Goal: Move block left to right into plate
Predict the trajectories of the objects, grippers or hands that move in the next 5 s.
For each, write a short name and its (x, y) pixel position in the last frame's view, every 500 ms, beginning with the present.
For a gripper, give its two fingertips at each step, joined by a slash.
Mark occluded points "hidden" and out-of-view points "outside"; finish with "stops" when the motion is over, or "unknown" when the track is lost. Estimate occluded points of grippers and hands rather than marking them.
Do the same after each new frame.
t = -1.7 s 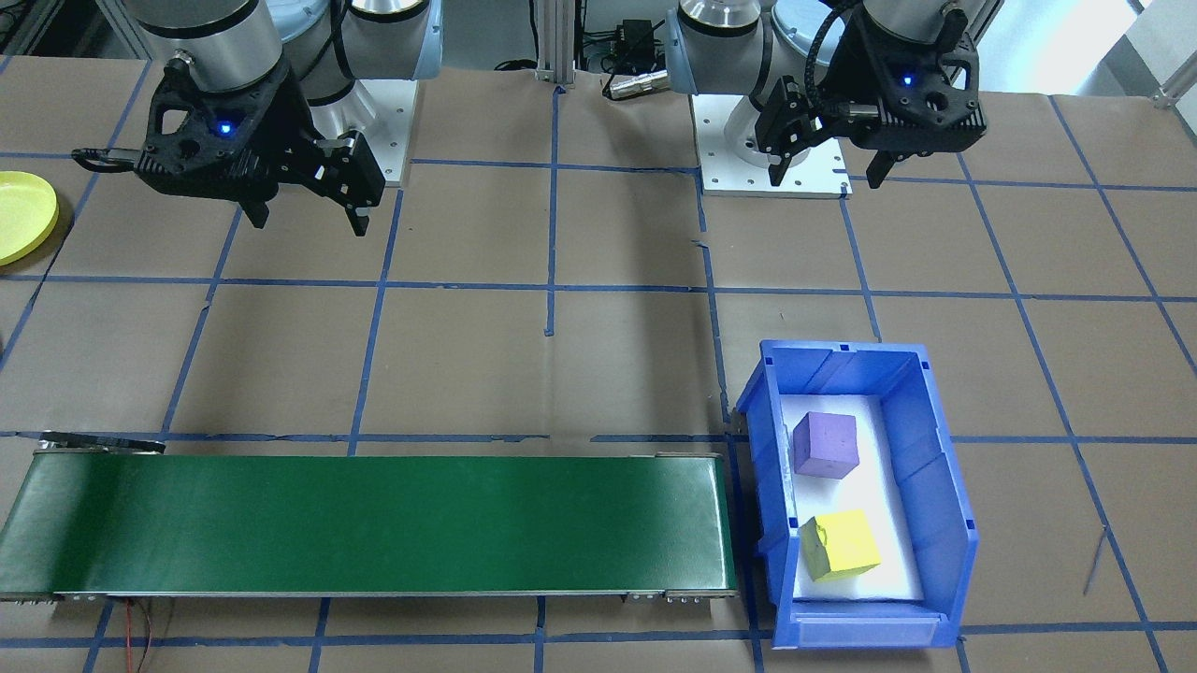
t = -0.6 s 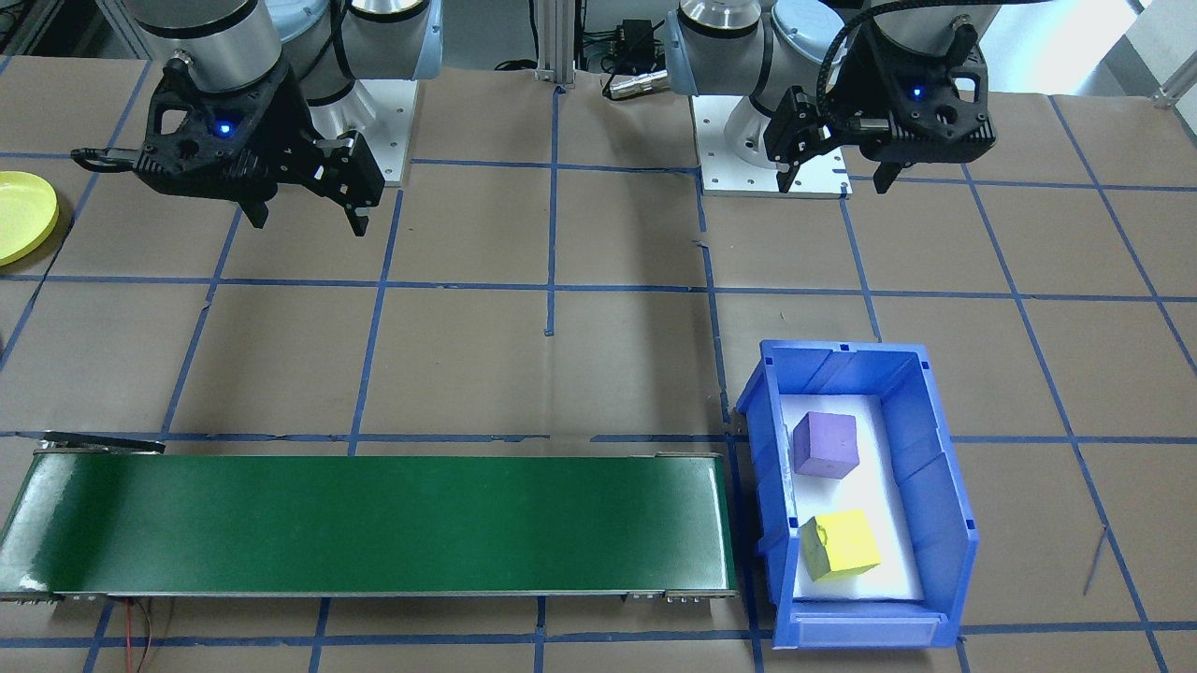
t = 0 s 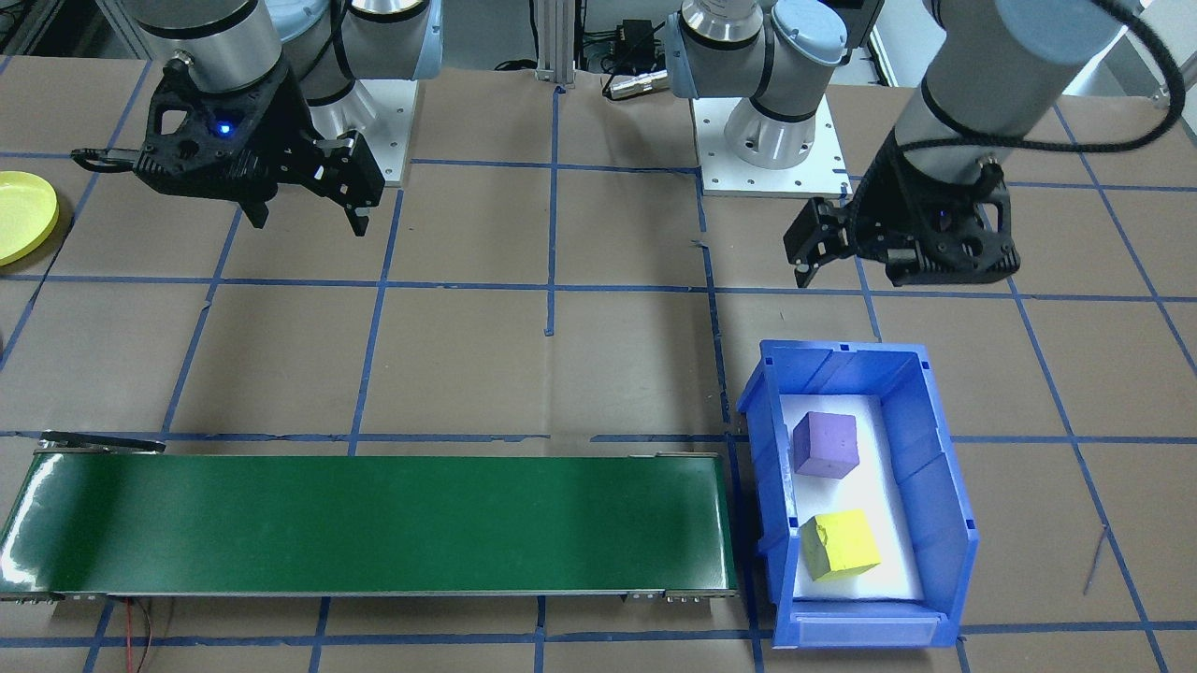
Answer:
purple cube: (825, 445) (825, 445) (825, 445) (825, 445) (825, 445) (859, 436) (823, 415) (775, 427) (736, 462) (697, 497) (666, 511)
robot's left gripper: (893, 279)/(805, 281) (936, 400)/(853, 397) (904, 450)/(830, 446) (862, 445)/(803, 441) (832, 445)/(821, 444) (868, 439)/(859, 439) (854, 399)/(842, 399) (739, 420)/(726, 420) (695, 483)/(678, 482) (723, 494)/(643, 486) (733, 480)/(649, 473)

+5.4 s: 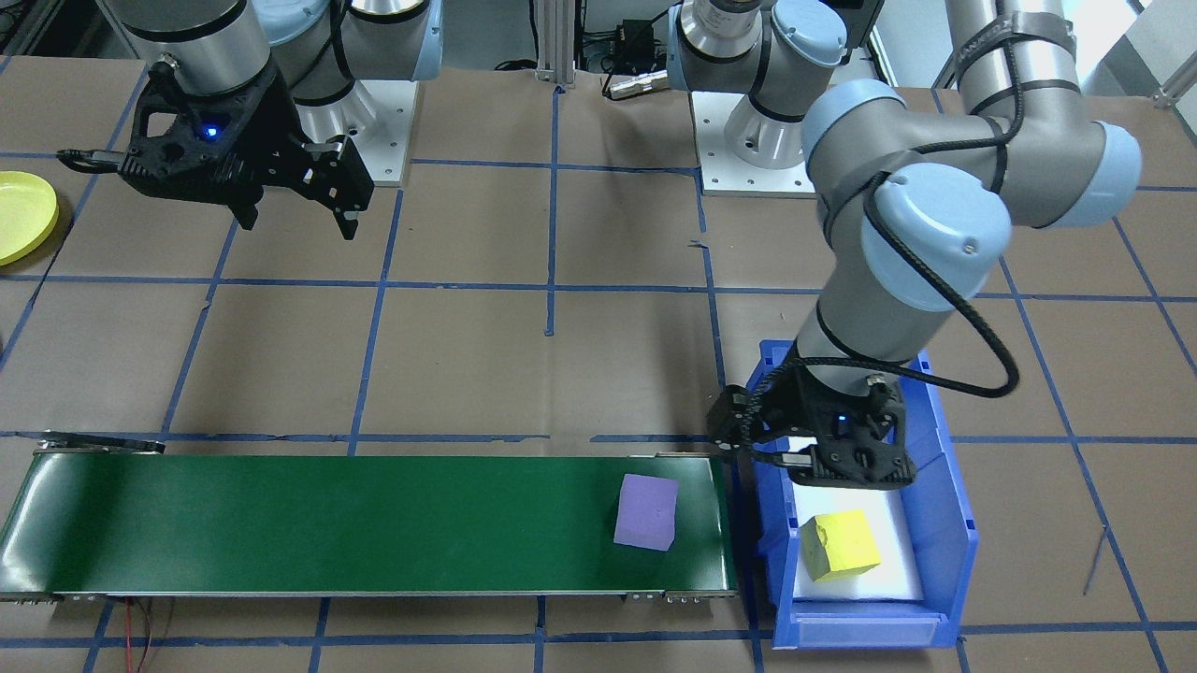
purple cube: (645, 510) (618, 510) (591, 510) (563, 510) (536, 511) (508, 512) (478, 512) (449, 512) (418, 512) (388, 512) (359, 512)
yellow cube: (840, 544) (840, 544) (840, 544) (840, 544) (843, 544) (840, 528) (820, 472) (794, 424) (671, 473) (658, 493) (646, 494)
robot's left gripper: (814, 462)/(727, 457) (894, 523)/(810, 521) (910, 573)/(832, 575) (893, 557)/(823, 570) (863, 555)/(830, 561) (866, 547)/(846, 550) (893, 470)/(870, 473) (809, 427)/(782, 428) (686, 476)/(659, 475) (676, 505)/(644, 502) (703, 500)/(623, 493)
robot's right gripper: (349, 231)/(256, 222) (347, 232)/(254, 223) (347, 232)/(253, 223) (345, 231)/(252, 222) (342, 230)/(248, 221) (340, 228)/(245, 219) (327, 235)/(230, 228) (185, 260)/(87, 261) (117, 281)/(21, 284) (143, 352)/(66, 341) (151, 439)/(78, 429)

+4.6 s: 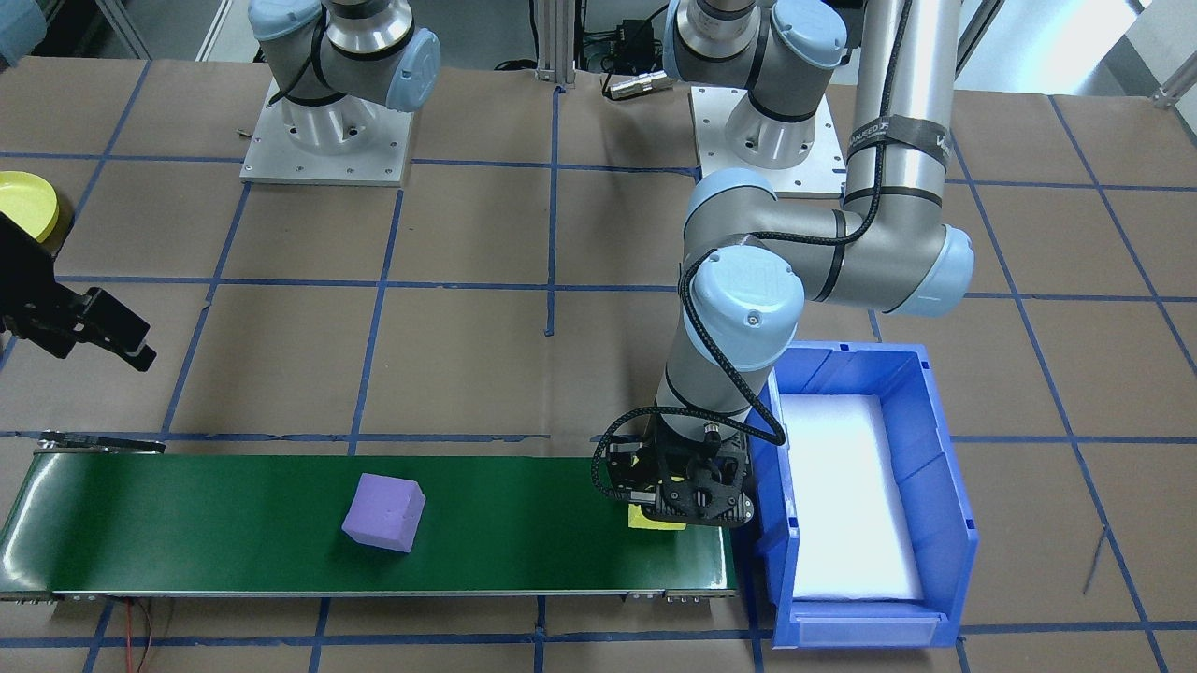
purple cube: (383, 512) (355, 512) (326, 512) (297, 513) (266, 514) (241, 515) (220, 517) (199, 519) hidden hidden hidden
yellow cube: (656, 495) (644, 494) (631, 492) (610, 492) (580, 493) (550, 494) (521, 494) (492, 494) (463, 494) (433, 494) (404, 494)
robot's left gripper: (677, 505)/(642, 502) (703, 499)/(624, 493) (729, 493)/(646, 488) (842, 376)/(750, 374) (876, 233)/(779, 231) (872, 217)/(776, 215) (873, 216)/(777, 214) (869, 214)/(773, 210) (869, 213)/(773, 210) (881, 205)/(785, 204) (895, 192)/(801, 195)
robot's right gripper: (148, 362)/(72, 351) (150, 452)/(78, 443) (168, 490)/(106, 482) (218, 491)/(157, 483) (252, 500)/(193, 491) (257, 503)/(199, 494) (253, 518)/(202, 510) (228, 522)/(203, 519) (122, 506)/(96, 502) outside outside

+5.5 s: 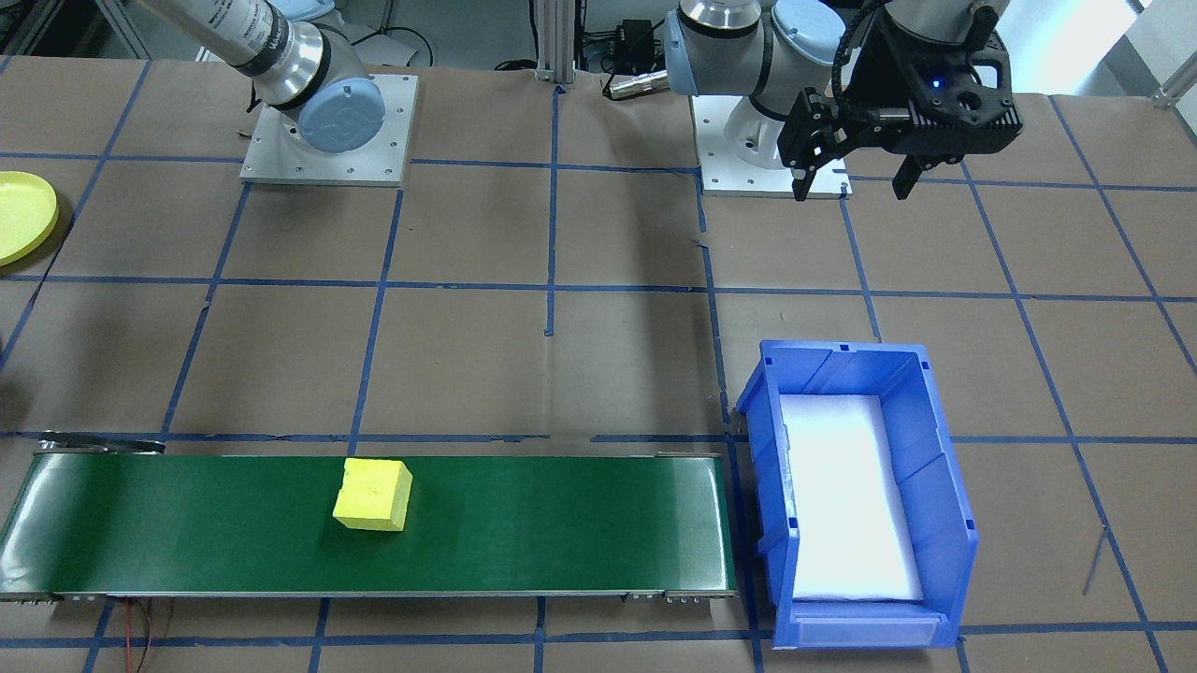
yellow cube: (372, 494) (343, 494) (313, 494) (283, 494) (254, 494) (231, 496) (209, 498) hidden hidden hidden hidden
robot's right gripper: outside outside outside (40, 440)/outside (180, 468)/(111, 460) (236, 484)/(175, 479) (245, 498)/(191, 494) (229, 501)/(198, 498) (114, 476)/(76, 473) outside outside

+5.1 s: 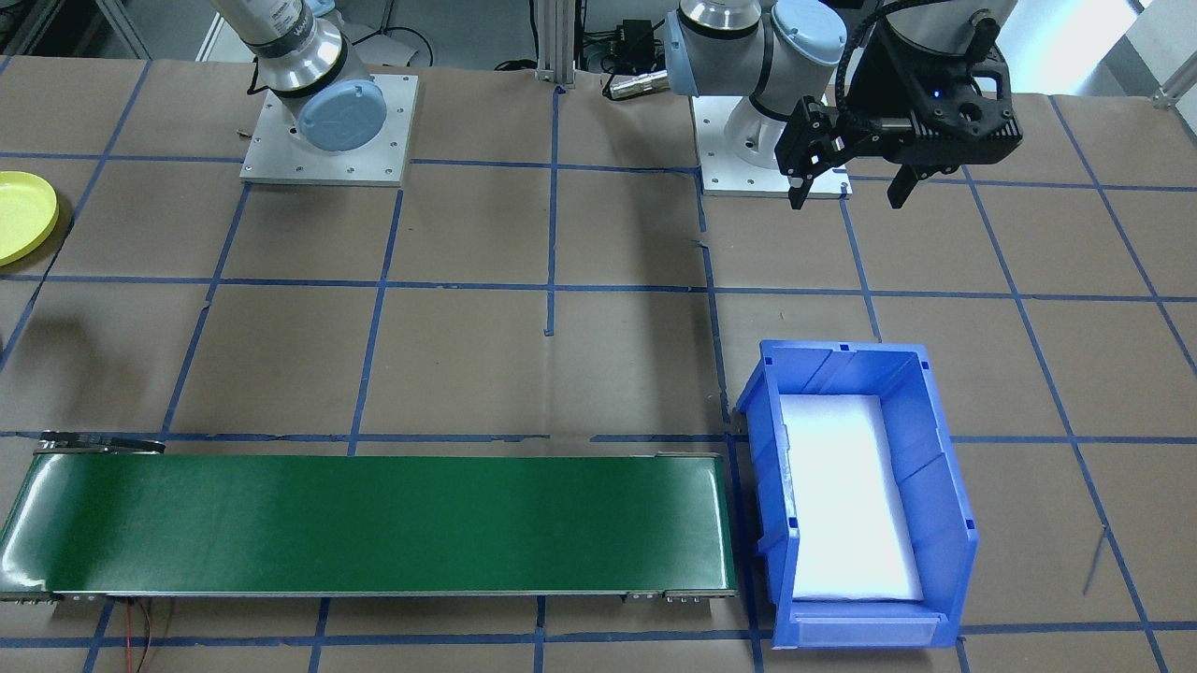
robot's right gripper: outside outside (4, 200)/outside outside outside outside (13, 189)/outside (197, 164)/(94, 148) (283, 172)/(178, 154) (318, 199)/(216, 184) (341, 205)/(242, 193)

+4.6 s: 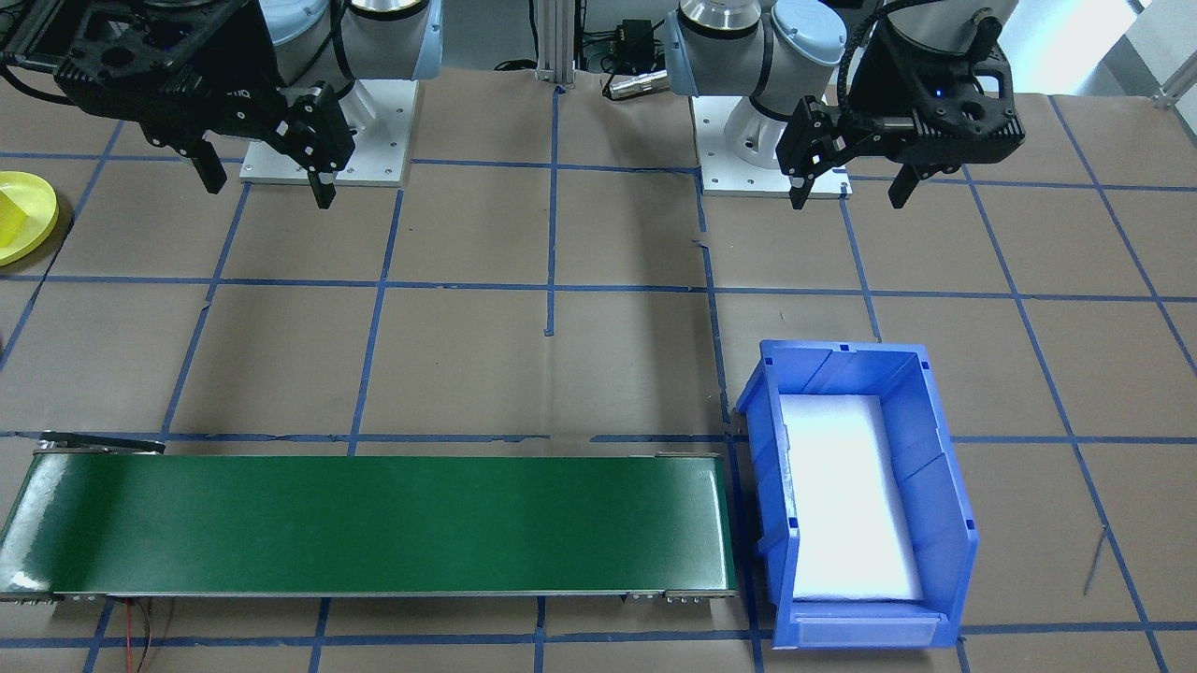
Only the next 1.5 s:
robot's right gripper: (323, 201)/(222, 187) (343, 204)/(244, 193) (353, 184)/(257, 174) (354, 183)/(258, 173)

